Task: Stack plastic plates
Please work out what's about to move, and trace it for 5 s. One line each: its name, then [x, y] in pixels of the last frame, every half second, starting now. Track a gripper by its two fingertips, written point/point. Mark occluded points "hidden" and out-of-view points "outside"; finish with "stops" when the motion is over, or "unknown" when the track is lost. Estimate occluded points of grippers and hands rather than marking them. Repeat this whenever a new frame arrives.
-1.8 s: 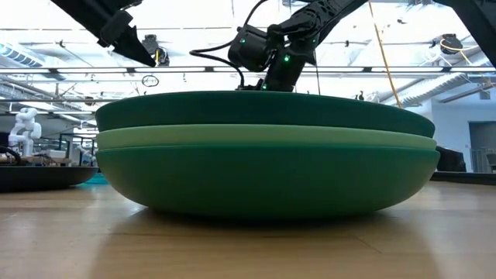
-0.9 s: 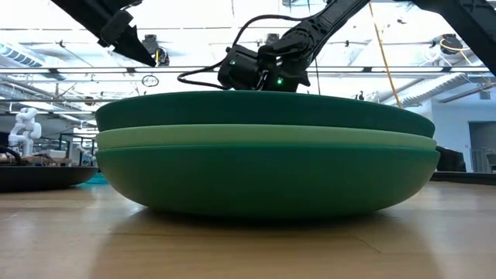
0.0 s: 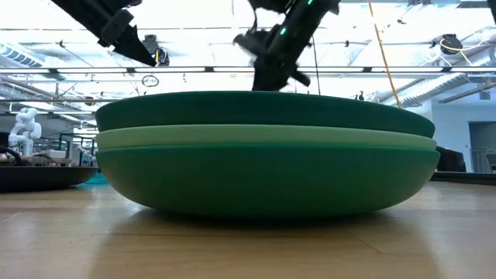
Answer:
robot's left gripper: [156, 65]/[157, 65] [157, 63]/[158, 63] [157, 63]/[159, 62] [166, 55]/[168, 54] [186, 75]/[189, 75] [185, 123]/[188, 123] [159, 166]/[162, 166] [161, 167]/[165, 166] [166, 166]/[175, 165] [168, 178]/[177, 178] [170, 178]/[174, 178]
robot's right gripper: [252, 103]/[253, 103] [285, 98]/[285, 98] [278, 101]/[281, 107] [306, 118]/[305, 118] [300, 104]/[299, 105] [304, 83]/[305, 85] stops

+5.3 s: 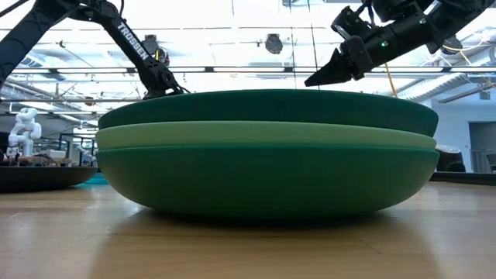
black plastic plate: [33, 178] [33, 178] [33, 178] [33, 178] [33, 178] [33, 178] [33, 178] [33, 178] [33, 178] [33, 178] [58, 158]
robot's left gripper: [171, 176]/[172, 176] [178, 137]/[178, 137] [208, 72]/[208, 71] [220, 61]/[220, 61] [212, 94]/[213, 92] [165, 104]/[164, 103] [78, 130]/[74, 131] [55, 137]/[51, 137] [42, 137]/[32, 135] [37, 166]/[18, 174] [12, 184]/[10, 185]

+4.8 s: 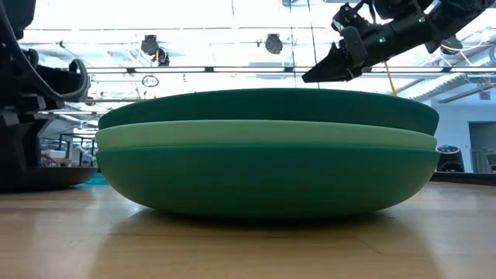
black plastic plate: [33, 178] [96, 129] [160, 79] hidden hidden hidden hidden hidden hidden hidden hidden
robot's left gripper: [33, 180]/[20, 188] outside outside outside [164, 0]/outside [184, 47]/[159, 35] [165, 82]/[165, 82] [184, 29]/[184, 29] [181, 45]/[181, 45] [180, 49]/[180, 49] [179, 50]/[179, 50]
robot's right gripper: [302, 78]/[303, 80] [301, 76]/[303, 79] [301, 76]/[303, 79] [301, 76]/[303, 79] [301, 77]/[303, 79] [304, 83]/[305, 85] [320, 109]/[324, 113] [360, 149]/[367, 151] [378, 178]/[386, 179] [367, 176]/[378, 177] [353, 172]/[365, 174]

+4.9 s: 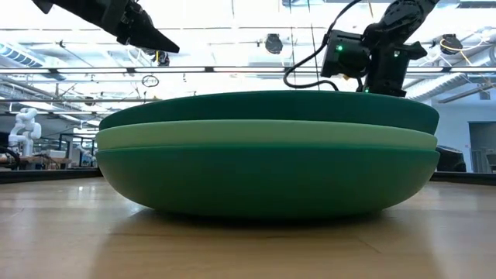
robot's right gripper: [353, 172]/[365, 174] [352, 177]/[365, 178] [344, 185]/[356, 187] [346, 185]/[349, 185] [345, 184]/[346, 184] [334, 151]/[334, 151] [309, 97]/[309, 97] [313, 70]/[313, 70] [292, 94]/[294, 102] [315, 113]/[322, 119] [354, 152]/[363, 151]

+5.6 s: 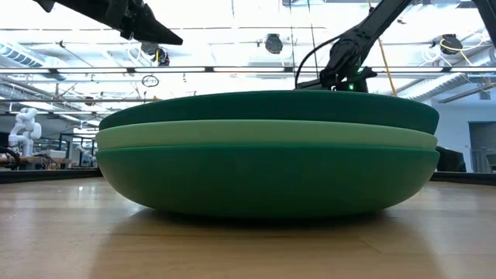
translucent blue plate: hidden hidden hidden hidden [292, 75] [277, 68] [266, 67] [272, 84] hidden hidden hidden
robot's right gripper: [367, 186]/[375, 181] [369, 185]/[371, 184] [358, 162]/[358, 162] [314, 106]/[314, 106] [286, 44]/[286, 44] [283, 29]/[283, 29] [265, 16]/[265, 16] [269, 23]/[270, 30] [265, 53]/[269, 60] [298, 123]/[301, 122] [333, 169]/[339, 166]

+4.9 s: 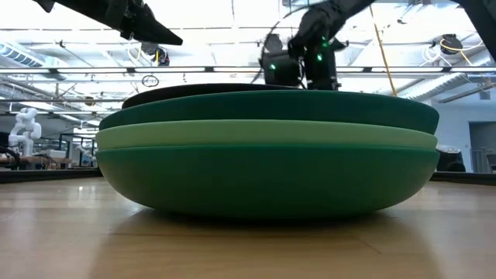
translucent blue plate: hidden hidden hidden hidden hidden hidden [261, 64] [278, 55] hidden hidden hidden
robot's left gripper: [183, 42]/[183, 42] [183, 41]/[183, 41] [183, 41]/[183, 41] [183, 41]/[183, 41] [183, 41]/[183, 41] [183, 41]/[183, 41] [184, 38]/[184, 38] [184, 38]/[184, 38] [184, 37]/[184, 37] [188, 28]/[188, 28] [228, 57]/[228, 57]
robot's right gripper: [331, 164]/[336, 160] [332, 176]/[341, 177] [323, 180]/[334, 184] [327, 184]/[332, 186] [322, 182]/[322, 182] [306, 170]/[306, 170] [279, 106]/[280, 106] [296, 76]/[296, 76] [297, 81]/[299, 93] [312, 102]/[310, 112] [344, 132]/[341, 133]

